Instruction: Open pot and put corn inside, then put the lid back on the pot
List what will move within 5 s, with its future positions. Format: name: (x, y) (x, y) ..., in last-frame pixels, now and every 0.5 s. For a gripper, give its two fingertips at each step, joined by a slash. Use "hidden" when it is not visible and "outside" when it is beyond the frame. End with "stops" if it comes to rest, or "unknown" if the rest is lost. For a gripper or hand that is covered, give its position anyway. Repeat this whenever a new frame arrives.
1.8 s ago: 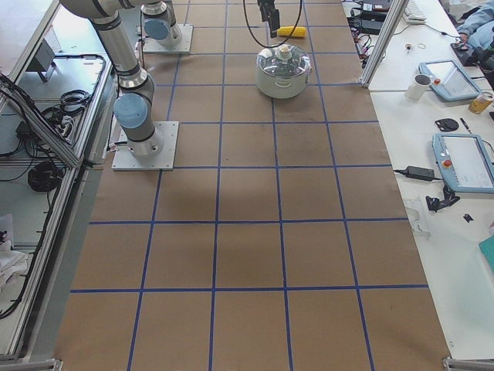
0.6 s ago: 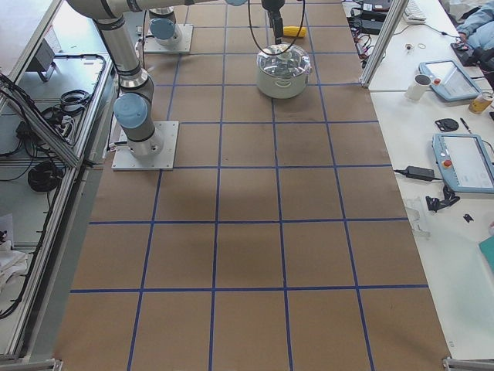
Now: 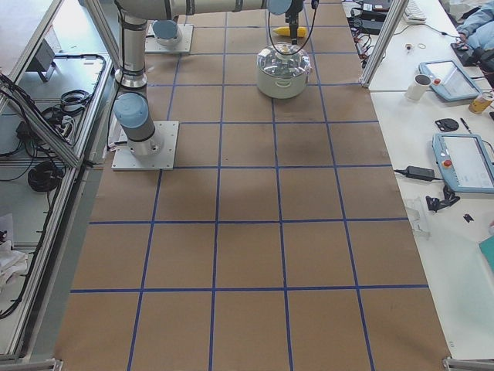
glass pot lid: (283, 60) (283, 60) (284, 60) (285, 63) (287, 66) (287, 79) (284, 107) (283, 110) (283, 110) (282, 109) (281, 105)
yellow corn cob: (289, 32) (289, 32) (290, 30) (290, 23) (290, 16) (290, 16) (288, 25) (279, 43) (279, 55) (280, 65) (282, 71)
left gripper: (294, 45)/(294, 39) (288, 52)/(288, 46) (285, 57)/(285, 52) (287, 60)/(287, 55) (290, 62)/(290, 58) (291, 74)/(291, 70) (290, 102)/(290, 97) (289, 104)/(289, 100) (289, 104)/(289, 100) (288, 104)/(288, 100) (287, 100)/(287, 95)
right gripper: (290, 33)/(290, 29) (290, 33)/(290, 29) (290, 31)/(290, 27) (291, 25)/(291, 21) (291, 18)/(291, 14) (291, 17)/(291, 14) (289, 27)/(289, 23) (284, 44)/(284, 40) (284, 56)/(284, 52) (285, 60)/(285, 56) (286, 60)/(286, 54)

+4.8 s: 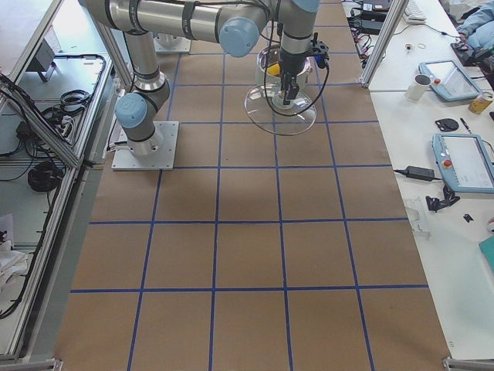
glass pot lid: (280, 109) (284, 94) (287, 79) (290, 64) (286, 53) (282, 53) (282, 55) stops
left gripper: (286, 104)/(286, 100) (289, 89)/(289, 85) (292, 74)/(292, 70) (294, 59)/(294, 55) (288, 48)/(288, 45) (283, 48)/(283, 45) (283, 50)/(283, 47) stops

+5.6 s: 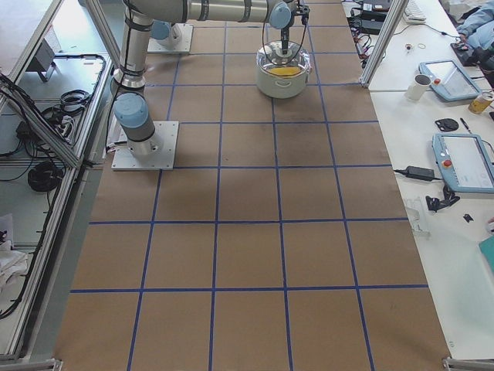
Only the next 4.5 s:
left gripper: (284, 53)/(284, 50) (284, 56)/(284, 53) (284, 55)/(284, 51) (283, 54)/(283, 50) (285, 54)/(285, 49) (283, 51)/(283, 46) (277, 43)/(277, 38) (274, 48)/(274, 42) (273, 52)/(273, 46) (273, 52)/(273, 46)

